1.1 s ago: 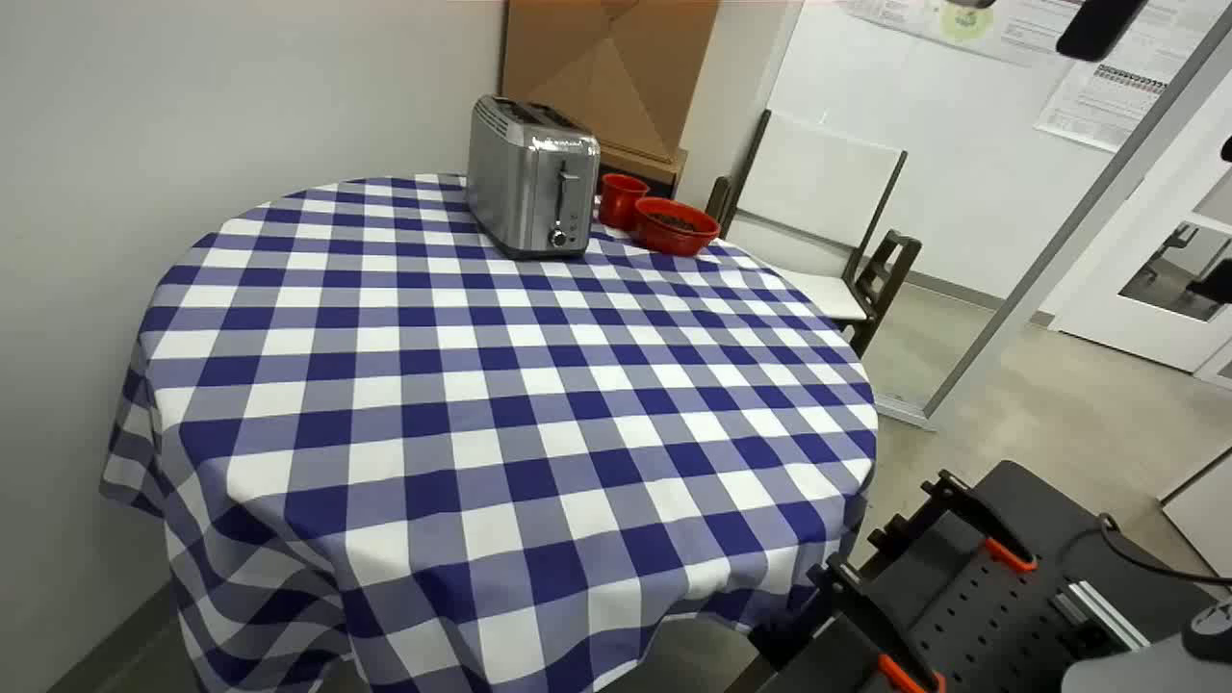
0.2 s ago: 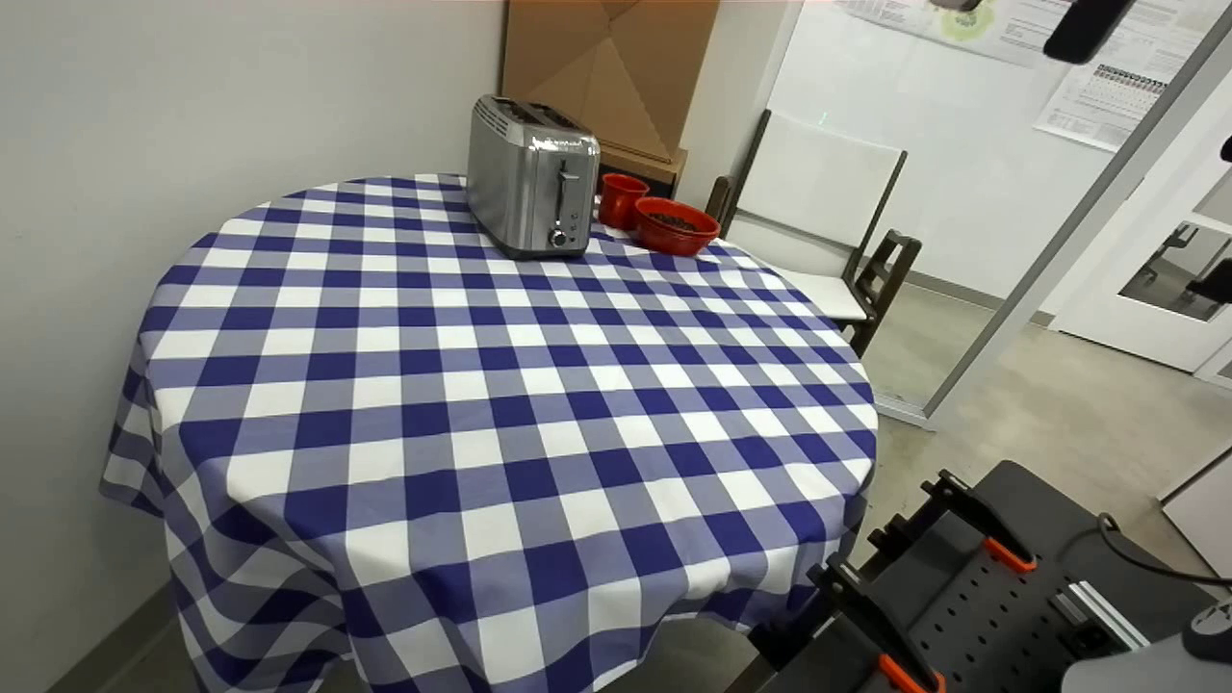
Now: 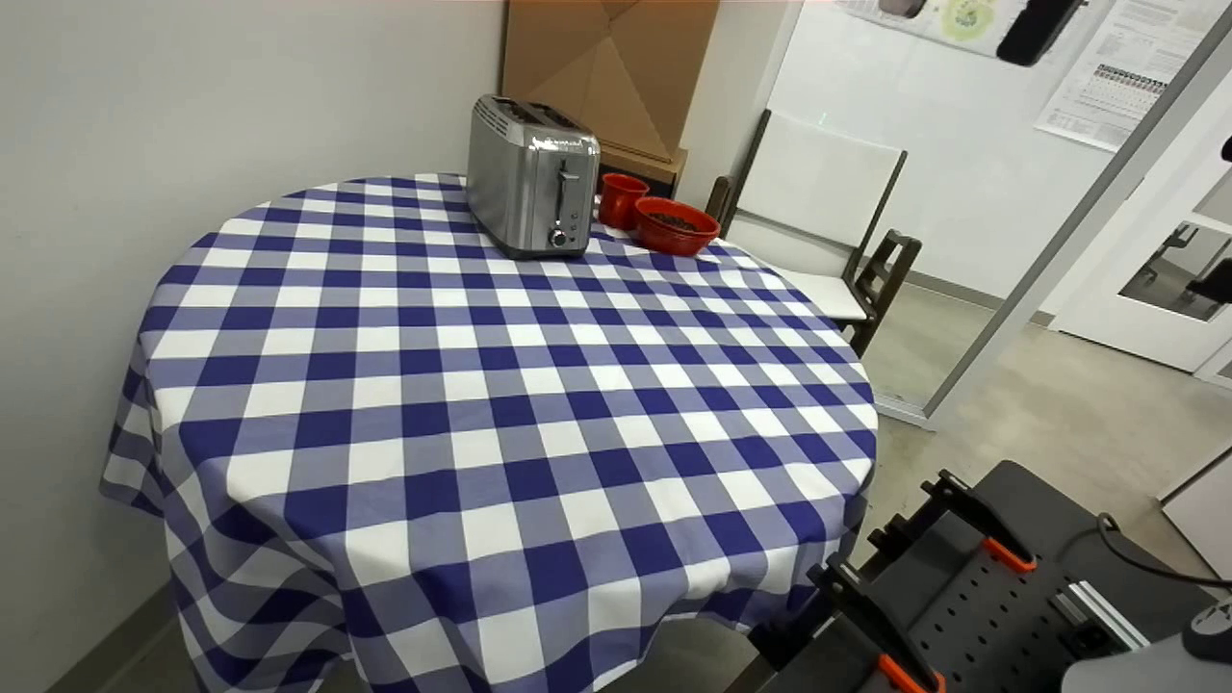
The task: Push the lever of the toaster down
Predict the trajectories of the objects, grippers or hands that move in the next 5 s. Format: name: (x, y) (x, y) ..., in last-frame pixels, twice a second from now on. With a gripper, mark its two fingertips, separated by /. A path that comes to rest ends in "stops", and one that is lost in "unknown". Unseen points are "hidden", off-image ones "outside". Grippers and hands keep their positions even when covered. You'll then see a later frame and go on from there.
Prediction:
toaster lever: (570, 175) (570, 175) (570, 175) (570, 175) (570, 175) (570, 175) (570, 175) (570, 175) (569, 185) (566, 206) (564, 219)
gripper: (1005, 59)/(896, 17) (877, 52)/(779, 30) (757, 43)/(672, 22) (689, 56)/(612, 44) (622, 77)/(587, 70) (572, 92)/(571, 91) (570, 117)/(570, 117) (573, 143)/(572, 143) (574, 173)/(573, 173) (567, 203)/(566, 203) (564, 214)/(563, 214)

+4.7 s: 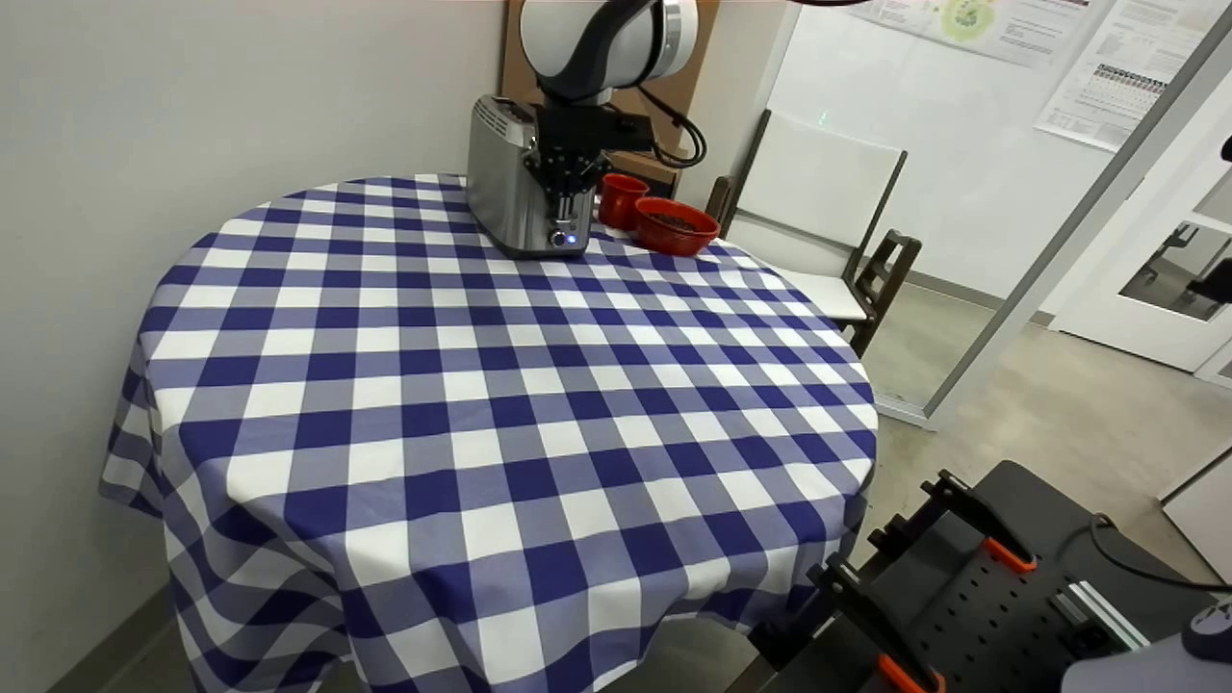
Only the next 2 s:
gripper: (563, 214)/(563, 214) (563, 215)/(562, 215) (570, 161)/(570, 161) (654, 104)/(623, 100) (704, 88)/(639, 75)

